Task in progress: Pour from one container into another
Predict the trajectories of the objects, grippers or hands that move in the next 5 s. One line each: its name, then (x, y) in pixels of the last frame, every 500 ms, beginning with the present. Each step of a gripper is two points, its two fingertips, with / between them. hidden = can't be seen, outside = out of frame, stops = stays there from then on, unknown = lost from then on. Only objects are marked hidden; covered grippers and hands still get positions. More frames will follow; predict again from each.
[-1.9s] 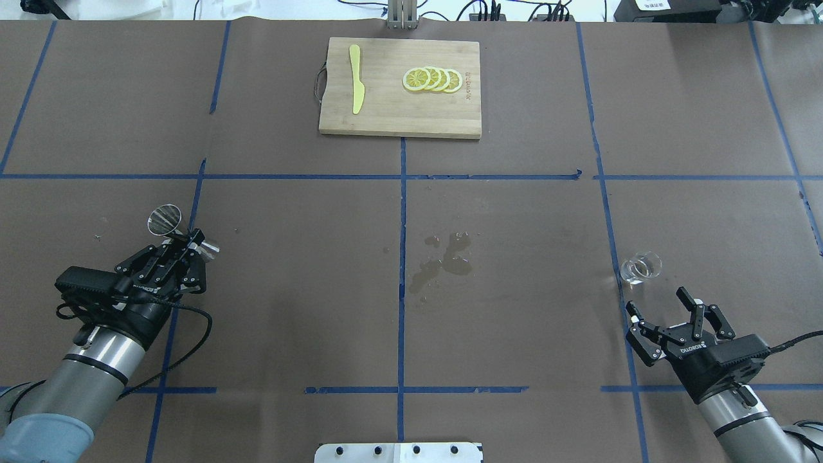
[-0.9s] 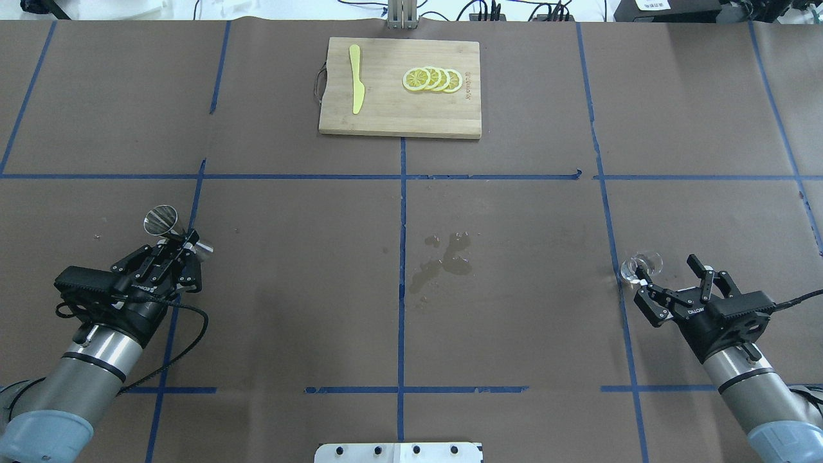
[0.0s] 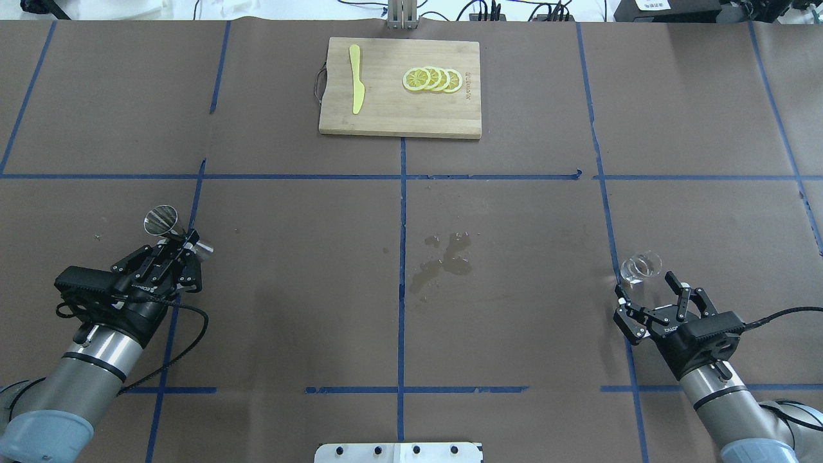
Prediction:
steel double-cone jigger: (179, 232) (179, 232) (179, 232) (179, 232) (179, 232) (179, 232) (179, 232) (187, 232) (224, 237) (277, 241) (326, 219)
small clear glass cup: (640, 269) (640, 269) (640, 269) (640, 269) (640, 269) (637, 262) (631, 252) (563, 233) (497, 225) (463, 229) (460, 226)
robot's left gripper: (184, 230)/(195, 232) (184, 230)/(196, 232) (184, 230)/(196, 231) (185, 229)/(196, 231) (185, 229)/(196, 230) (185, 228)/(197, 230) (185, 228)/(197, 230) (191, 230)/(202, 231) (231, 235)/(242, 236) (282, 239)/(293, 243) (330, 207)/(341, 213)
robot's right gripper: (618, 284)/(665, 273) (618, 278)/(664, 268) (612, 271)/(658, 262) (615, 269)/(659, 261) (620, 264)/(649, 259) (619, 257)/(644, 252) (600, 239)/(626, 234) (548, 230)/(573, 222) (479, 224)/(505, 214) (446, 227)/(473, 215) (442, 226)/(469, 213)

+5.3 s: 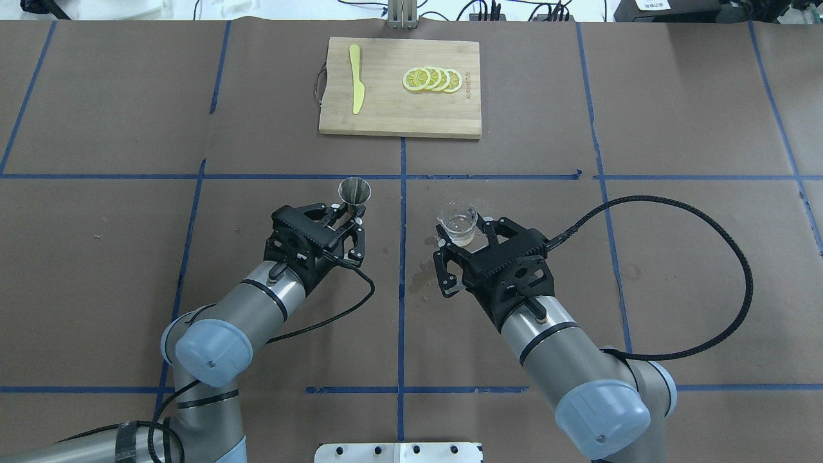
steel double-cone jigger: (355, 206) (383, 214) (393, 217) (402, 220) (405, 221) (409, 222) (412, 223) (415, 223) (422, 223) stops
small clear glass cup: (458, 224) (455, 224) (452, 216) (449, 209) (449, 203) (449, 197) stops
robot's left gripper: (354, 202)/(364, 209) (386, 214)/(395, 221) (402, 217)/(411, 224) (405, 220)/(414, 227) (408, 221)/(417, 229) (413, 221)/(422, 229) (414, 221)/(422, 229) (419, 221)/(427, 229) (425, 221)/(434, 229) (431, 224)/(439, 232) (432, 224)/(441, 232)
robot's right gripper: (440, 224)/(468, 210) (437, 225)/(466, 209) (431, 220)/(459, 202) (434, 209)/(463, 192) (434, 206)/(461, 188) (436, 202)/(463, 183) (443, 202)/(469, 181) (448, 206)/(474, 183) stops

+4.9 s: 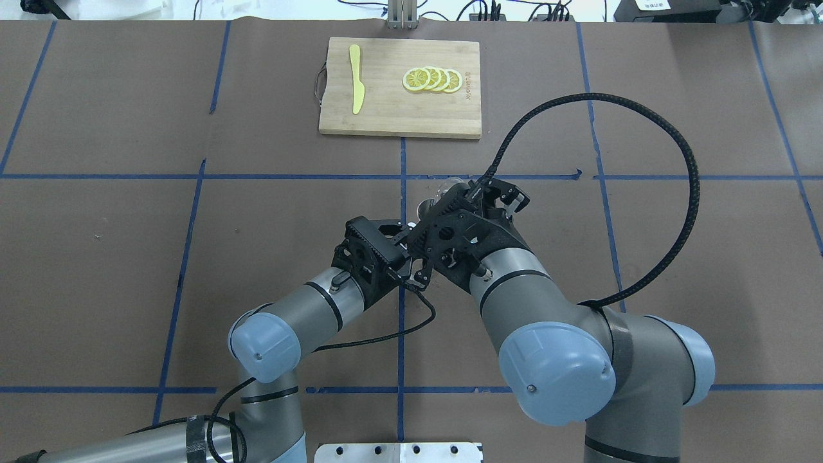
small clear glass cup: (453, 197) (454, 197) (456, 197) (458, 196) (459, 196) (462, 195) (464, 195) (464, 195) (464, 194) (466, 192) (472, 187)
robot's right gripper: (448, 207)/(472, 183) (451, 207)/(474, 182) (453, 206)/(475, 181) (455, 206)/(475, 180) (457, 205)/(476, 178) (459, 203)/(478, 176) (463, 201)/(481, 174) (464, 200)/(481, 172) (463, 199)/(482, 171) (459, 198)/(480, 172) (451, 199)/(475, 174)

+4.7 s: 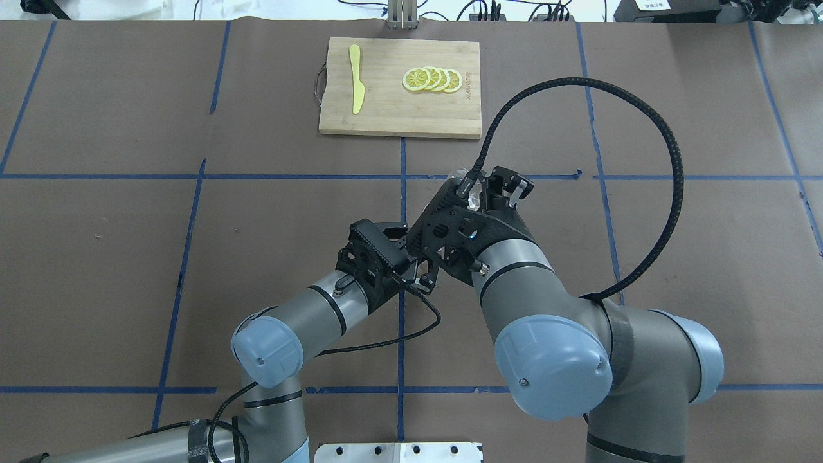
steel double-cone jigger: (430, 226) (421, 221) (412, 216) (355, 209) (279, 201) (171, 208) (86, 211) (61, 211) (59, 215) stops
small clear glass cup: (467, 190) (476, 184) (486, 178) (508, 176) (536, 176) (563, 177) (576, 177) stops
robot's left gripper: (438, 227)/(447, 235) (439, 223)/(448, 232) (425, 216)/(434, 224) (355, 203)/(365, 210) (241, 199)/(251, 203) (147, 209)/(157, 210) (90, 209)/(100, 209) (64, 209)/(76, 209) (63, 213)/(74, 213) stops
robot's right gripper: (455, 200)/(477, 174) (451, 197)/(478, 174) (465, 189)/(495, 171) (499, 183)/(531, 169) (531, 181)/(563, 172) (552, 182)/(585, 175) stops

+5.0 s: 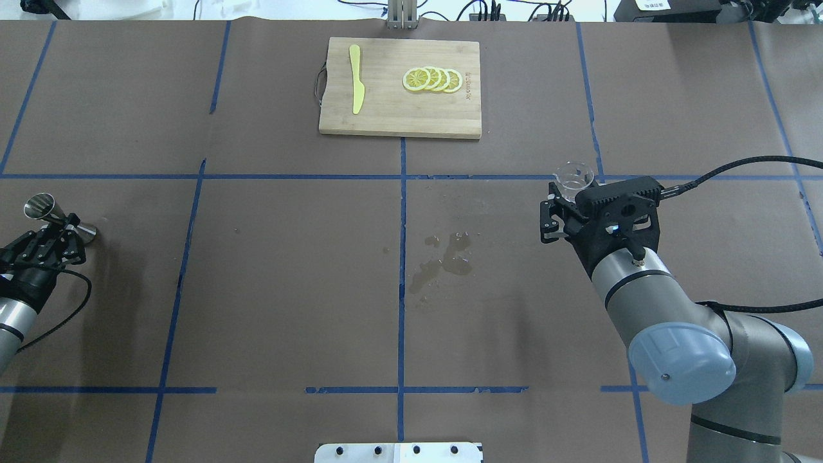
small clear glass cup: (574, 181) (574, 181) (574, 181) (574, 181) (574, 181) (574, 181) (575, 182) (579, 184) (582, 186) (590, 210) (601, 241)
robot's left gripper: (64, 216)/(75, 216) (63, 217)/(75, 217) (56, 219)/(82, 219) (28, 228)/(73, 229) (27, 245)/(73, 247) outside/(32, 262) outside outside outside outside outside
robot's right gripper: (553, 184)/(585, 178) (554, 184)/(585, 177) (553, 183)/(585, 177) (553, 184)/(585, 177) (553, 183)/(585, 177) (552, 183)/(584, 176) (555, 183)/(586, 177) (561, 186)/(592, 181) (563, 186)/(593, 182) (571, 200)/(598, 197) (584, 236)/(610, 233)

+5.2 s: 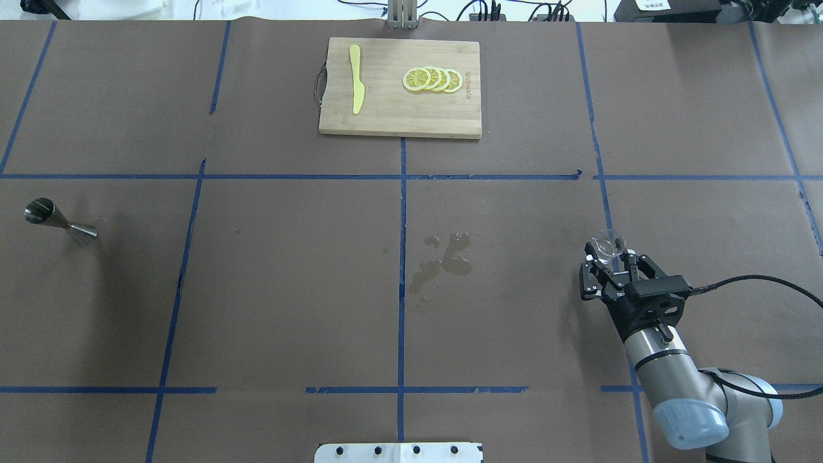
small clear glass cup: (606, 251) (609, 259) (612, 268) (615, 275) stops
robot's right gripper: (590, 246)/(616, 243) (600, 261)/(626, 257) (595, 269)/(622, 265) (587, 277)/(633, 269) (593, 293)/(640, 284) (640, 307)/(687, 295) (722, 291)/(768, 278) (740, 219)/(789, 209) (749, 120)/(802, 106) (816, 112)/outside outside

